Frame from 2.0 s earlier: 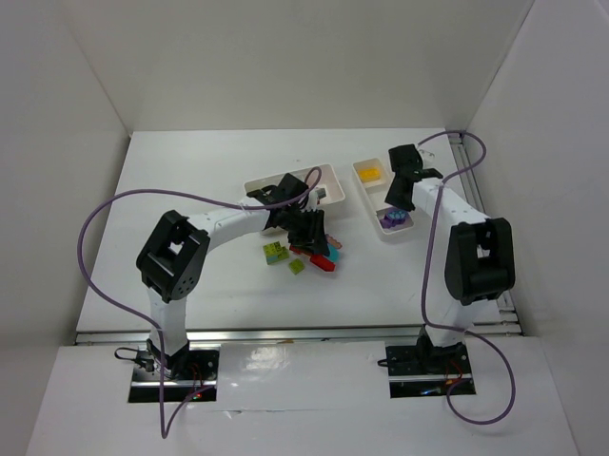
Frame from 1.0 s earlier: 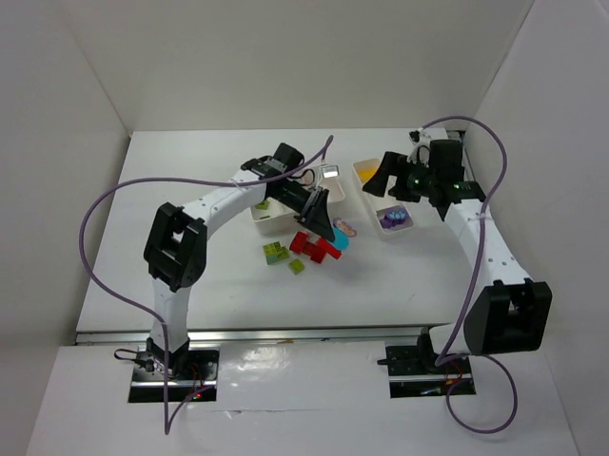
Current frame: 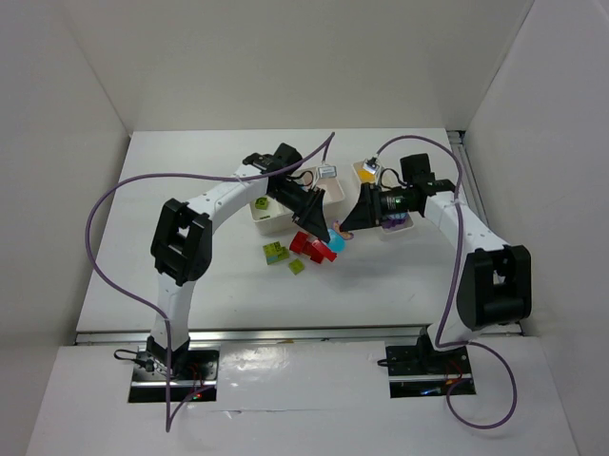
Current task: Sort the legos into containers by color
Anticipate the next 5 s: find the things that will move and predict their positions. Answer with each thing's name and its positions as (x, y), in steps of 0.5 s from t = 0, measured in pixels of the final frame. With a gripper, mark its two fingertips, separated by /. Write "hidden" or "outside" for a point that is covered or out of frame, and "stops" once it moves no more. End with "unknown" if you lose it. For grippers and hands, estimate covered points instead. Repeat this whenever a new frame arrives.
rounded cyan brick: (334, 241) (334, 239) (323, 239) (322, 234) stops
purple brick with orange pattern: (344, 231) (343, 230) (373, 212) (399, 219) (394, 217) (392, 217) (392, 218) (389, 217) (387, 213) stops
robot's left gripper: (328, 240)/(329, 241) (326, 238)/(328, 238) (314, 240)/(318, 240) (313, 234)/(318, 234) stops
robot's right gripper: (339, 228)/(344, 228) (339, 230)/(341, 229) (371, 212)/(379, 216) (402, 215)/(410, 224) (397, 208)/(404, 217) (396, 216)/(402, 224) (394, 214)/(400, 223) (390, 208)/(396, 216) (386, 204)/(396, 216) (392, 199)/(397, 203) (373, 191)/(378, 194)

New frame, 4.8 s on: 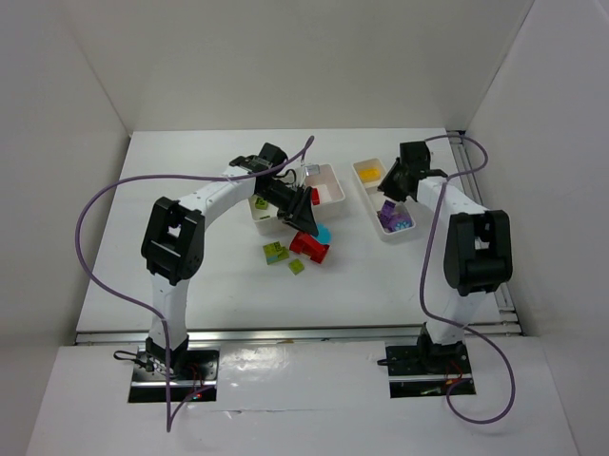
long red brick: (315, 244) (315, 244) (315, 244) (316, 234) (321, 224) (321, 226) (320, 225) (323, 222) (323, 223) (321, 222) (315, 182)
rounded cyan brick: (322, 234) (322, 234) (322, 234) (324, 225) (329, 214) (329, 215) (329, 214) (332, 210) (340, 198) (348, 186) (371, 167)
robot's left gripper: (312, 234)/(317, 234) (312, 234)/(316, 234) (312, 234)/(316, 234) (314, 226)/(319, 227) (321, 213)/(325, 214) (322, 216)/(325, 216) (321, 215)/(324, 215) (318, 215)/(326, 217) (320, 216)/(320, 216) (313, 221)/(315, 221) (305, 183)/(309, 182)
robot's right gripper: (379, 189)/(384, 193) (380, 198)/(384, 200) (386, 201)/(390, 203) (386, 189)/(393, 193) (344, 177)/(364, 181) (330, 215)/(339, 213) (328, 218)/(332, 217) (334, 213)/(338, 214) (336, 211)/(339, 212) (350, 190)/(356, 191) (370, 171)/(379, 174)

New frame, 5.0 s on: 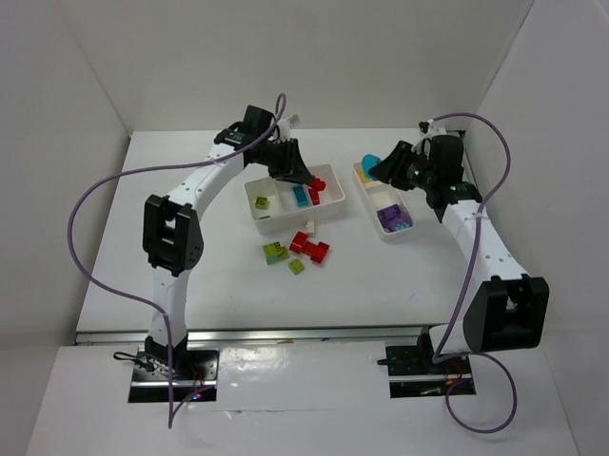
long red brick: (315, 182) (321, 197) (322, 198) (322, 198) (322, 198) hidden (322, 198) (322, 198) hidden hidden hidden
rounded cyan brick: (371, 167) (363, 169) (302, 179) (293, 192) (288, 201) stops
small lime green brick: (296, 266) (296, 266) (296, 266) (296, 266) (296, 266) hidden hidden hidden (260, 201) stops
robot's left gripper: (305, 183)/(309, 182) (305, 184)/(322, 180) (233, 155)/(255, 146) (226, 207)/(249, 200) (248, 238)/(269, 237) (220, 228)/(250, 219) (213, 229)/(241, 219) (206, 227)/(233, 216) (184, 218)/(210, 204) (185, 220)/(212, 206) (188, 221)/(214, 207)
robot's right gripper: (370, 171)/(379, 174) (361, 174)/(370, 176) (302, 183)/(311, 182) (294, 185)/(312, 183) (315, 209)/(324, 207) (286, 267)/(306, 257) (290, 271)/(305, 263) (289, 263)/(298, 258) (258, 192)/(268, 188) (255, 195)/(276, 186) (298, 203)/(307, 200)

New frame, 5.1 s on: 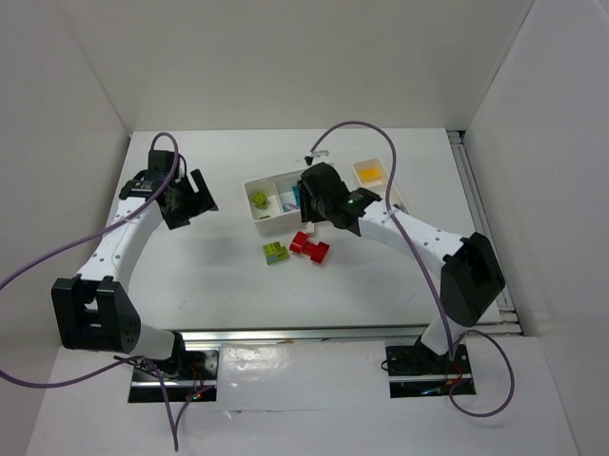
small white brick: (310, 228) hidden hidden (326, 227) (368, 209) (378, 197) hidden (379, 194) (379, 194) hidden hidden
robot's left gripper: (189, 221)/(214, 208) (190, 221)/(215, 208) (190, 222)/(216, 209) (191, 222)/(216, 209) (196, 220)/(221, 207) (201, 218)/(226, 206) (204, 217)/(230, 205) (206, 215)/(230, 205) (285, 218)/(309, 226) (288, 240)/(311, 250) (292, 242)/(308, 248)
robot's right gripper: (303, 212)/(315, 210) (306, 228)/(325, 229) (305, 225)/(315, 226) (324, 215)/(331, 216) (382, 192)/(388, 195) (380, 189)/(393, 195) (340, 209)/(359, 210) (310, 249)/(333, 243) (345, 226)/(368, 230) (362, 223)/(386, 230) (362, 225)/(385, 232)

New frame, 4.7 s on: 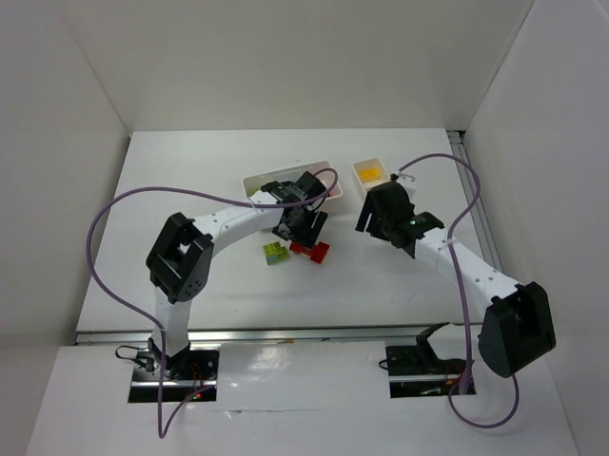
rounded red brick: (299, 242) (301, 243) (304, 239) (310, 235) (312, 228) (312, 216) (309, 171) (313, 183) (313, 190) stops
rounded red brick: (320, 253) (323, 253) (327, 248) (333, 243) (342, 243) (351, 243) (355, 245) (356, 247) (350, 245) (347, 236) (347, 230)
small red and yellow brick stack: (309, 249) (312, 249) (316, 244) (321, 238) (330, 238) (340, 239) (344, 241) (345, 242) (336, 242) (328, 233) (327, 228)
robot's left gripper: (288, 239)/(309, 248) (297, 244)/(305, 247) (300, 238)/(309, 241) (304, 234)/(314, 237) (306, 232)/(315, 234) (306, 216)/(315, 217) (303, 170)/(313, 170) (306, 182)/(329, 181) (305, 192)/(321, 196) (291, 218)/(304, 216) (306, 233)/(313, 229)
robot's right gripper: (362, 223)/(386, 231) (362, 226)/(384, 232) (331, 238)/(355, 241) (325, 242)/(343, 247) (326, 234)/(334, 238) (345, 237)/(353, 242) (350, 238)/(358, 243) (352, 240)/(360, 244) (345, 238)/(352, 241) (340, 227)/(343, 230) (340, 225)/(342, 227)

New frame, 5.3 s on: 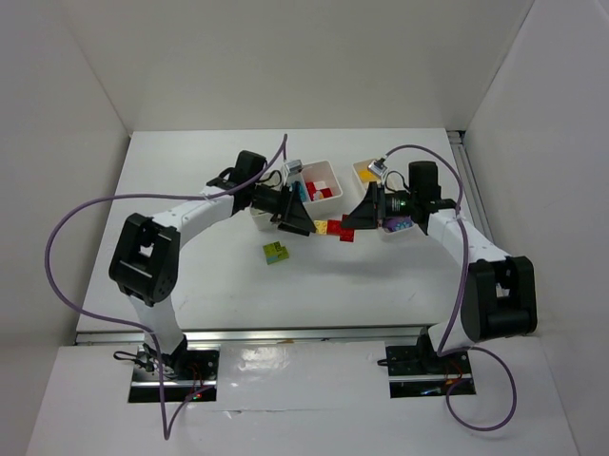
rounded red brick: (347, 230) (347, 230) (347, 227) (337, 227) (332, 223) (328, 224) (327, 225) (325, 225) (336, 225) (338, 200) (325, 183)
small red and yellow brick stack: (327, 227) (328, 227) (329, 225) (319, 226) (315, 220) (312, 221) (311, 222) (309, 222) (309, 222) (307, 225) (304, 223)
robot's left gripper: (310, 234)/(316, 230) (319, 230)/(321, 228) (322, 233)/(323, 233) (311, 234)/(312, 233) (308, 226)/(309, 226) (305, 228)/(307, 228) (304, 229)/(306, 229) (303, 230)/(305, 229) (301, 229)/(303, 228) (295, 231)/(297, 231) (293, 229)/(295, 229)
robot's right gripper: (341, 224)/(342, 225) (341, 224)/(342, 225) (340, 222)/(341, 224) (340, 208)/(354, 213) (324, 212)/(343, 217) (328, 210)/(345, 214) (323, 215)/(332, 217) (322, 215)/(331, 217) (334, 214)/(341, 216) (336, 177)/(345, 180) (316, 169)/(329, 172)

